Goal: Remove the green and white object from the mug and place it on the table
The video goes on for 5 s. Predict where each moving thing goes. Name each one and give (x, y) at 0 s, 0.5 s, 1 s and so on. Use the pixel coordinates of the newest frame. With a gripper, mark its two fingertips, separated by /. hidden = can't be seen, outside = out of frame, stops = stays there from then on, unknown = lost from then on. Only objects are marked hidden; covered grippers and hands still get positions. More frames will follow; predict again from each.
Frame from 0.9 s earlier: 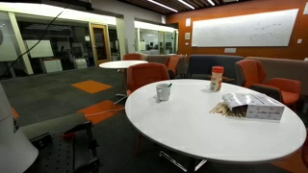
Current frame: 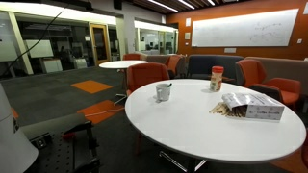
gripper: (131, 5)/(120, 11) (163, 43)/(144, 44) (165, 61)/(145, 62) (163, 64)/(144, 66) (163, 61)/(144, 63) (163, 63)/(146, 65) (164, 74)/(154, 78) (164, 80)/(161, 82) (164, 82)/(162, 84) (166, 86)/(164, 87) (166, 89)/(165, 90)

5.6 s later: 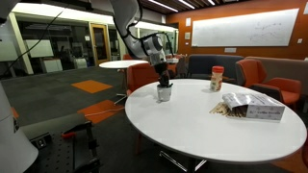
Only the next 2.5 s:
green and white marker: (166, 91) (165, 83) (165, 83) (166, 101) (163, 117) (162, 124)
gripper: (168, 91)/(167, 92) (167, 83)/(166, 83) (165, 78)/(165, 78) (167, 104)/(167, 104) (166, 114)/(164, 115) (173, 103)/(165, 106)

